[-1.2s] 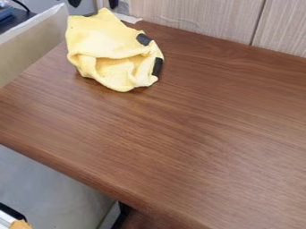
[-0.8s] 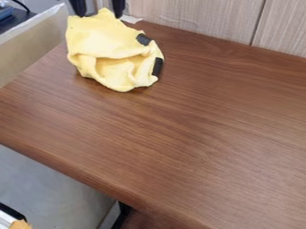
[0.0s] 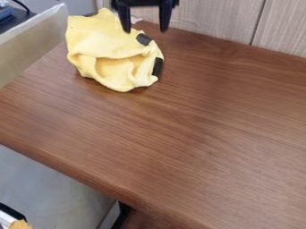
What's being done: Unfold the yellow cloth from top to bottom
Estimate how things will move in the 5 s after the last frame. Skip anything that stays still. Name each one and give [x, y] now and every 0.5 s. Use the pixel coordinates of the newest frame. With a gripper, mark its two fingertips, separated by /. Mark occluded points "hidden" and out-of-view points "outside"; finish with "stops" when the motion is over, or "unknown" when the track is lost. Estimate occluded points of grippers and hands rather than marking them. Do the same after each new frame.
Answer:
yellow cloth: [112, 53] [112, 53] [113, 53] [114, 52] [114, 51] [113, 53] [107, 54] [95, 56] [88, 59] stops
black robot gripper: [128, 33]/[164, 32] [136, 48]/[163, 46] [145, 50]/[159, 50] [146, 45]/[154, 45] [142, 33]/[149, 33] [98, 39]/[105, 39] [49, 55]/[57, 55] [23, 82]/[32, 81] [12, 93]/[30, 90] [5, 70]/[39, 67] [4, 39]/[49, 37]

